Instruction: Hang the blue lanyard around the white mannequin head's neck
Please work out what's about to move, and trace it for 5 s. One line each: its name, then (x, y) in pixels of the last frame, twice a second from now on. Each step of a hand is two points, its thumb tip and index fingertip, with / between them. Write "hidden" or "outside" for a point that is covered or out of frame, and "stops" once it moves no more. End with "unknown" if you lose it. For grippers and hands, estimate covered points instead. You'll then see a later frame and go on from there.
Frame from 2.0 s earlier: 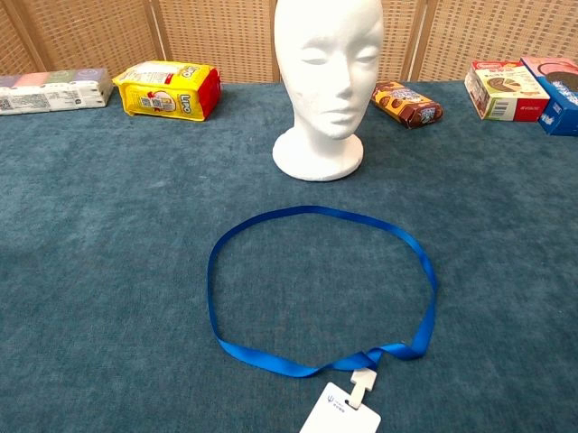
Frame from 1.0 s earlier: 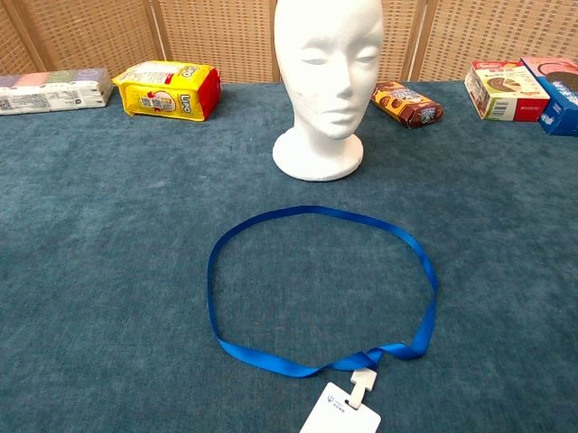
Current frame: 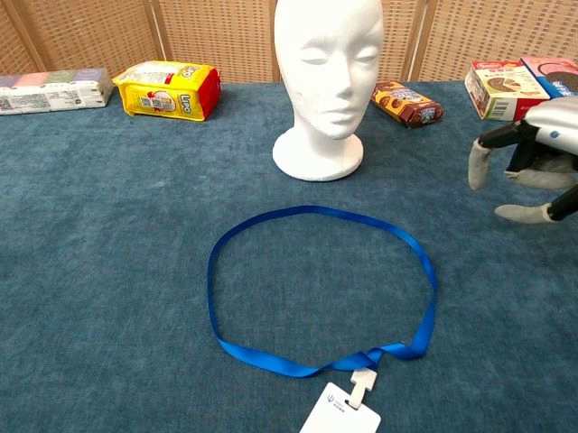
right robot hand: (498, 211)/(476, 187) (470, 231)/(452, 214) (452, 251)/(434, 239) (439, 255)/(420, 244) (440, 258)/(419, 248) (434, 261)/(412, 251) (427, 260)/(410, 255) (422, 259)/(411, 258) (420, 257)/(413, 257) (422, 253)/(415, 253) (424, 249)/(418, 248)

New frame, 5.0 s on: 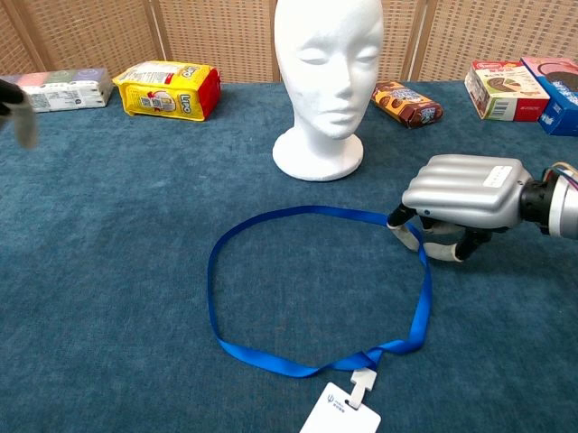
left robot hand: (0, 188)/(29, 145) (96, 231)/(135, 196) (163, 261)/(176, 218) (171, 259)/(189, 221) (165, 252)/(191, 239) (177, 261)/(201, 251) (193, 269)/(216, 258) (202, 274)/(225, 263) (203, 274)/(223, 266) (205, 273)/(217, 269) (203, 269)/(211, 265)

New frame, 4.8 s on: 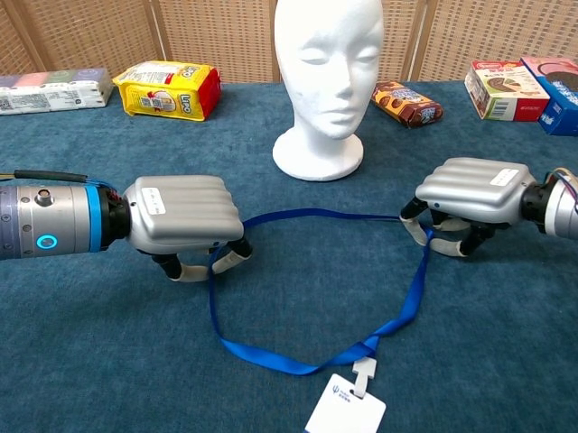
blue lanyard with badge: (327, 318) (325, 317) (320, 306) (320, 296) (318, 256) (316, 175) (320, 100) (325, 68) (327, 53) (328, 41) (329, 39)
left robot hand: (207, 273)/(214, 270) (198, 262)/(206, 259) (187, 236)/(193, 231) (196, 192)/(201, 187) (198, 129)/(203, 123) (200, 42)/(206, 35) outside outside outside outside outside
right robot hand: (431, 244)/(425, 244) (431, 242)/(425, 242) (427, 221)/(421, 219) (415, 194)/(407, 192) (409, 129)/(401, 127) (403, 51)/(393, 49) outside outside outside outside outside

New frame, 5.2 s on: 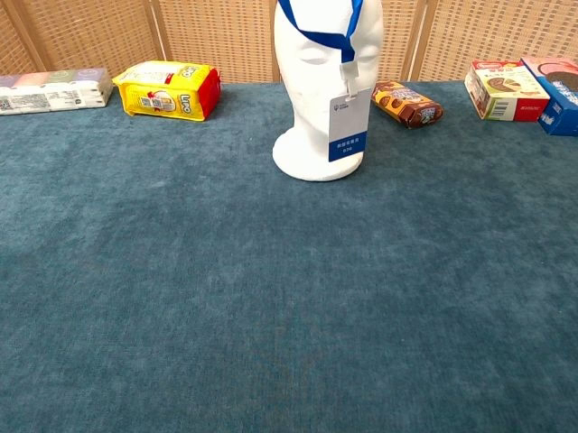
blue lanyard with badge: (329, 40) (332, 43) (337, 46) (344, 49) (336, 52) (332, 55) (330, 58) (336, 67) (357, 97) (349, 89) (355, 92)
left robot hand: outside outside outside outside outside outside (211, 0)/(221, 0) (214, 0)/(225, 0) (226, 0)/(240, 0) outside outside

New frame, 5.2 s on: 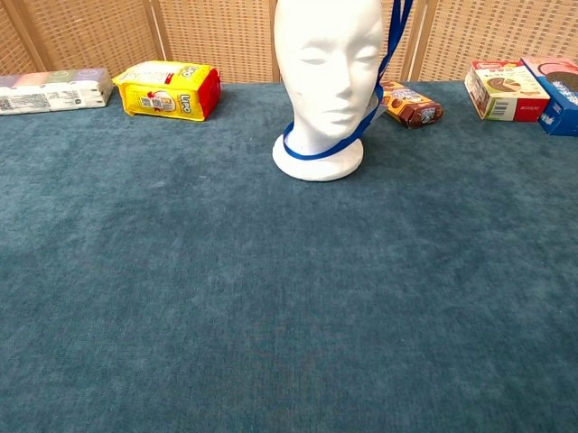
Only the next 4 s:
blue lanyard with badge: (358, 94) (359, 134) (359, 149) (358, 156) stops

